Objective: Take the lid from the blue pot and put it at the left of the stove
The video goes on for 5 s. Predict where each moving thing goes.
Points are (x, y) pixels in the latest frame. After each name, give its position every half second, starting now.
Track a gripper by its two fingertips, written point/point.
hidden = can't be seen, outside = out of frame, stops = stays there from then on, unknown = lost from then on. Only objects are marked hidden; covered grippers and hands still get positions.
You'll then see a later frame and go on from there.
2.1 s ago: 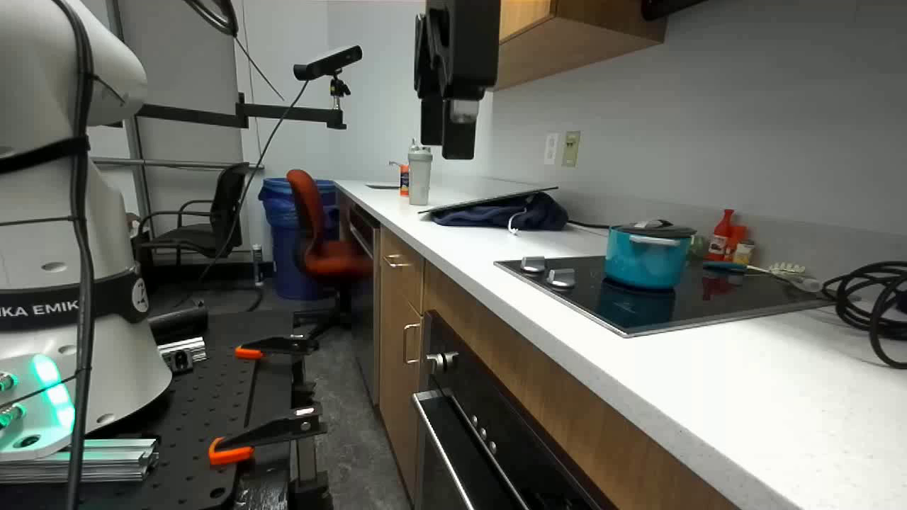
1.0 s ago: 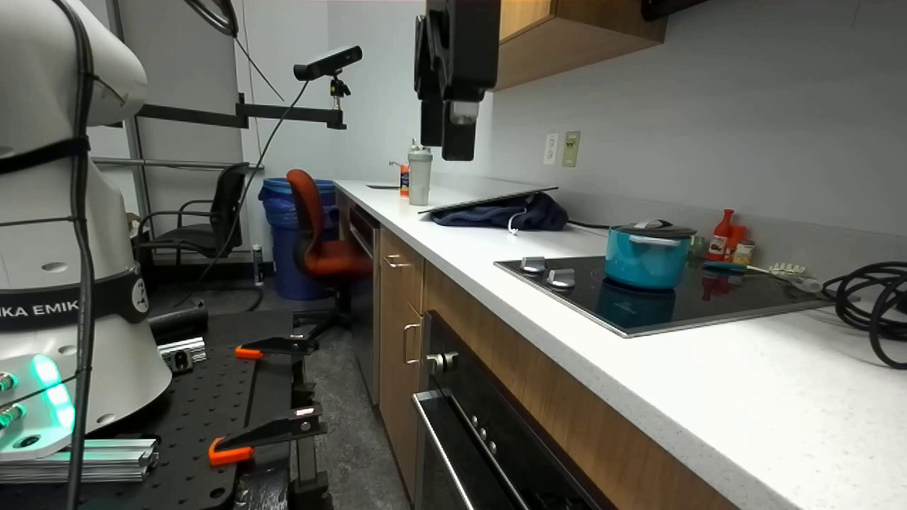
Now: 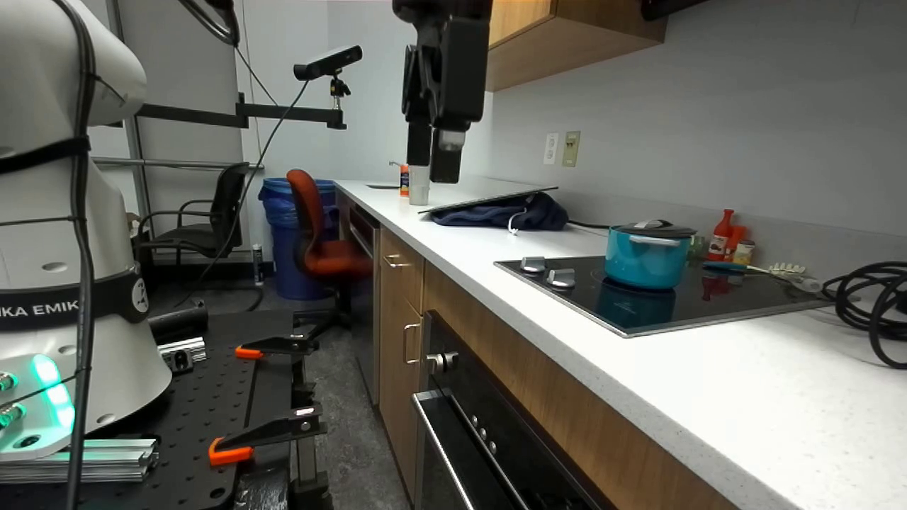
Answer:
gripper: (444, 183)/(422, 168) (445, 204)/(412, 188) (468, 195)/(427, 187) (471, 191)/(429, 184) (470, 194)/(428, 187) (491, 205)/(447, 199) (531, 191)/(487, 189) (559, 180)/(517, 178) (560, 180)/(519, 178) (567, 186)/(525, 183) (603, 185)/(558, 184)

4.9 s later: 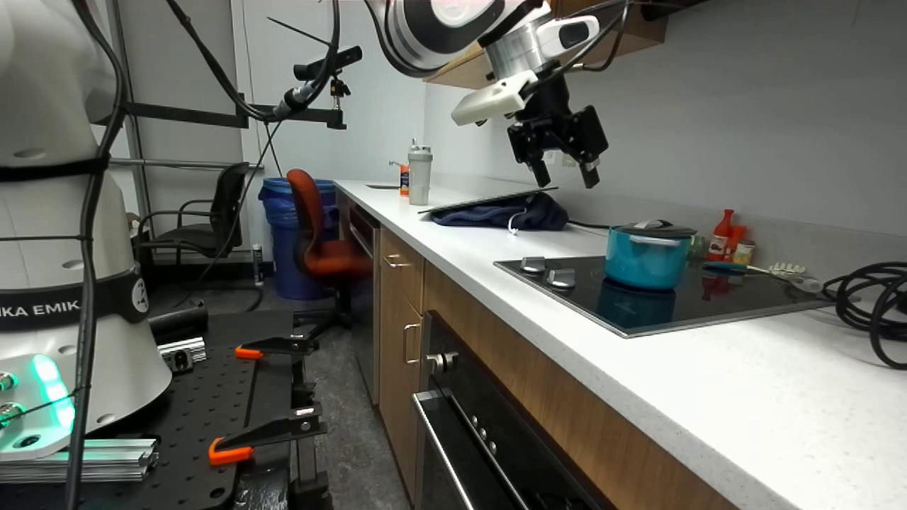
gripper: (591, 185)/(547, 184) (634, 189)/(587, 189) (659, 201)/(611, 199) (667, 203)/(621, 200) (669, 211)/(624, 205) (666, 219)/(622, 213) (667, 221)/(624, 216) (675, 224)/(633, 219) (671, 221)/(654, 219) (673, 220)/(665, 219) (668, 209)/(660, 208)

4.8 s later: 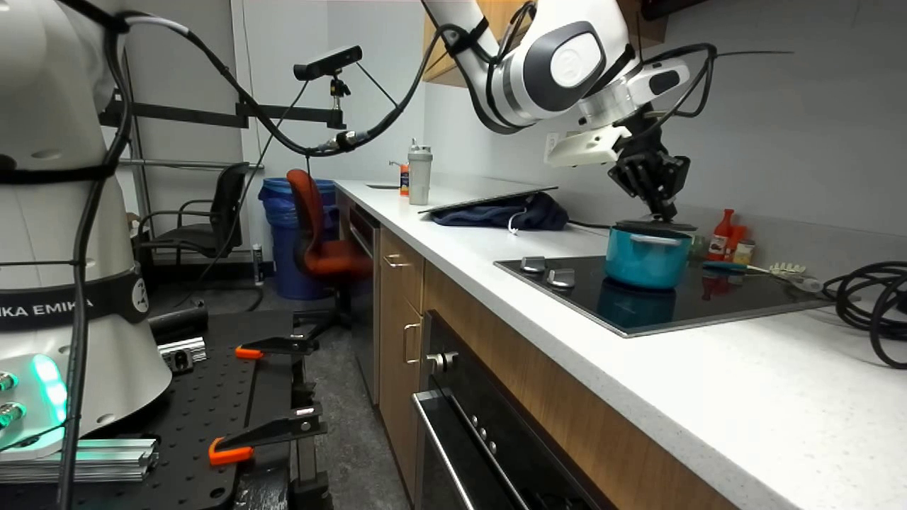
dark pot lid: (655, 225) (651, 207) (614, 214) (567, 224) (545, 230) (524, 235) (514, 240) (512, 251) stops
gripper: (670, 216)/(662, 215) (666, 199)/(658, 198) (627, 206)/(620, 205) (577, 217)/(571, 216) (556, 225)/(550, 224) (535, 230)/(530, 228) (524, 231)/(516, 229) (537, 232)/(511, 224) (556, 226)/(521, 218) (576, 218)/(539, 211) (585, 216)/(546, 210)

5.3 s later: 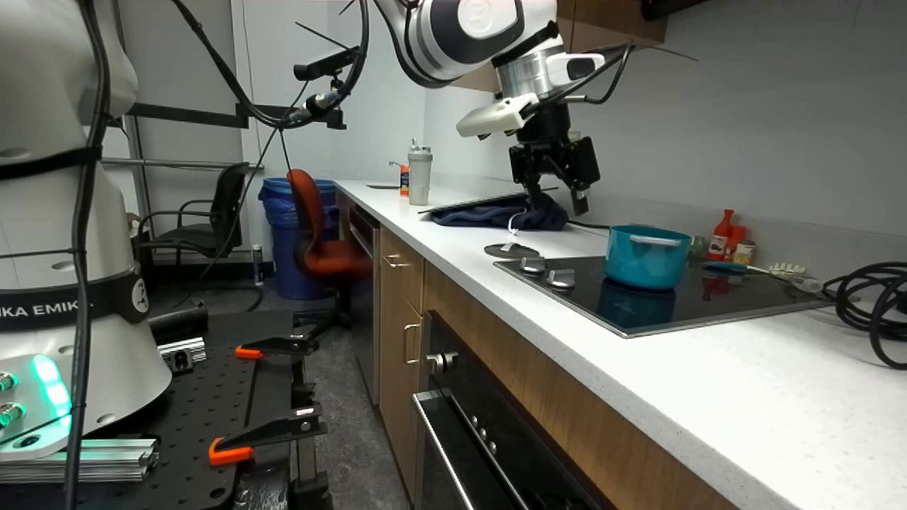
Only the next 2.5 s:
gripper: (580, 213)/(541, 207) (572, 200)/(533, 195) (563, 189)/(525, 185) (552, 175)/(516, 172) (545, 159)/(509, 158) (544, 157)/(508, 157)

